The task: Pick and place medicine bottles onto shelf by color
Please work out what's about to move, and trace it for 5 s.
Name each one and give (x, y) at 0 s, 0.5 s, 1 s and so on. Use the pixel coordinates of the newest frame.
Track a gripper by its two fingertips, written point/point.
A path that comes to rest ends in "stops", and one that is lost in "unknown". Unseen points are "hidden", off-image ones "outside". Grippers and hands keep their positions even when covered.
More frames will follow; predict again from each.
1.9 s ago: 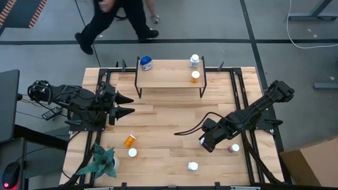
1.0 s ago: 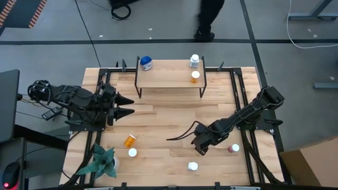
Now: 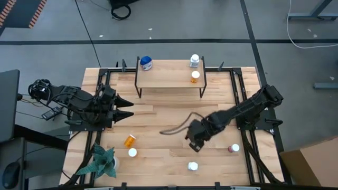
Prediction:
white medicine bottle: hidden (178, 108) hidden hidden hidden hidden (176, 62) (177, 63) (178, 68) (176, 77) (175, 80)
robot's left gripper: (134, 105)/(134, 114) (134, 105)/(134, 114) (134, 105)/(134, 114) (134, 105)/(134, 114) (134, 105)/(134, 114) (133, 101)/(134, 111) (134, 100)/(135, 109) (134, 100)/(135, 109) (134, 97)/(135, 106) (134, 97)/(135, 105) (135, 78)/(142, 87)
robot's right gripper: (197, 143)/(202, 138) (181, 110)/(185, 105) (174, 91)/(179, 86) (180, 75)/(185, 70) (180, 66)/(185, 62) (179, 63)/(183, 58) (178, 63)/(182, 59) (180, 65)/(184, 60) (183, 70)/(187, 65) (181, 78)/(184, 73) (179, 82)/(183, 77)

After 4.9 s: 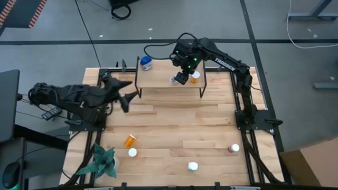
white medicine bottle: (175, 80) (173, 80) (172, 81) (172, 81) (174, 79) (177, 69) (178, 64) (178, 65) hidden (180, 65) (178, 66)
robot's left gripper: (133, 82)/(140, 91) (159, 76)/(164, 85) (168, 81)/(172, 88) (168, 82)/(172, 88) (169, 82)/(172, 88) (161, 77)/(165, 82) (160, 84)/(163, 90) (161, 88)/(164, 94) (161, 90)/(164, 95) (161, 91)/(164, 96) (159, 94)/(161, 99)
robot's right gripper: (179, 81)/(183, 76) (179, 82)/(183, 76) (175, 82)/(178, 77) (173, 81)/(177, 76) (171, 79)/(175, 74) (178, 65)/(182, 60) (178, 64)/(183, 59) (178, 63)/(182, 59) (177, 62)/(183, 57) (175, 60)/(180, 55) (174, 64)/(180, 59)

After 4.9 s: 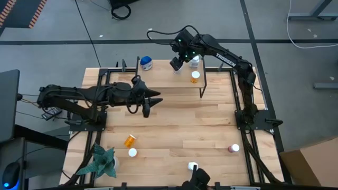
robot's left gripper: (161, 94)/(163, 99) (149, 100)/(150, 105) (133, 113)/(133, 117) (121, 119)/(123, 126) (119, 125)/(122, 132) (129, 129)/(131, 136) (134, 140)/(136, 146) (140, 141)/(141, 147) (132, 148)/(132, 157) (136, 147)/(135, 161) (134, 146)/(133, 160)
robot's right gripper: (174, 64)/(179, 59) (172, 73)/(177, 67) (163, 94)/(168, 87) (159, 100)/(166, 95) (157, 112)/(164, 107) (171, 142)/(177, 135) (179, 161)/(185, 153) (183, 165)/(187, 154) (184, 161)/(189, 151) (185, 162)/(190, 151) (184, 158)/(189, 148)

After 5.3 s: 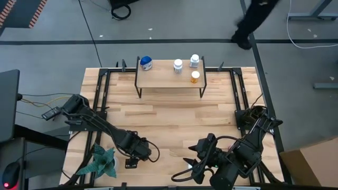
robot's left gripper: (134, 147)/(134, 161) (136, 147)/(135, 160) (134, 147)/(133, 161) (133, 147)/(132, 161) (133, 149)/(132, 160) (133, 150)/(133, 159) (142, 145)/(142, 153) (143, 123)/(143, 132) (149, 99)/(150, 107) (147, 81)/(148, 89) (144, 74)/(144, 81)
robot's right gripper: (184, 158)/(189, 148) (183, 158)/(188, 147) (183, 157)/(188, 147) (183, 157)/(188, 147) (182, 157)/(188, 146) (182, 157)/(188, 146) (182, 157)/(188, 147) (191, 167)/(196, 156) (205, 172)/(210, 162) (204, 171)/(209, 162) (196, 160)/(201, 151)

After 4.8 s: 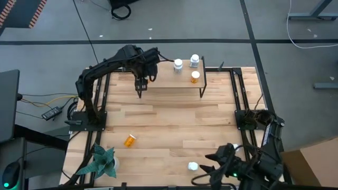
robot's left gripper: (145, 75)/(145, 83) (144, 74)/(144, 82) (144, 74)/(145, 81) (145, 74)/(145, 82) (143, 72)/(144, 80) (143, 71)/(144, 80) (142, 69)/(144, 80) (169, 64)/(175, 73) (177, 66)/(180, 73) (179, 69)/(180, 73) (179, 72)/(180, 75)
robot's right gripper: (200, 166)/(205, 156) (191, 154)/(197, 145) (190, 153)/(197, 144) (190, 153)/(197, 145) (191, 154)/(197, 144) (191, 154)/(197, 144) (190, 153)/(197, 144) (190, 150)/(196, 141) (203, 131)/(207, 125) (203, 126)/(206, 121) (203, 125)/(205, 121)

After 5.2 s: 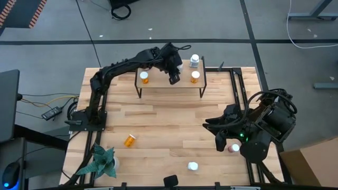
robot's left gripper: (179, 71)/(180, 73) (179, 68)/(180, 70) (180, 67)/(180, 68) (179, 66)/(180, 67) (184, 75)/(184, 75) (177, 87)/(177, 89) (169, 107)/(169, 109) (166, 129)/(165, 135) (168, 139)/(167, 145) stops
robot's right gripper: (203, 125)/(205, 121) (203, 125)/(205, 121) (202, 124)/(205, 120) (202, 124)/(205, 120) (203, 126)/(205, 122) (200, 127)/(203, 123) (201, 155)/(206, 146) (222, 164)/(228, 155) (232, 153)/(237, 145) (234, 151)/(240, 143) (232, 153)/(238, 146)

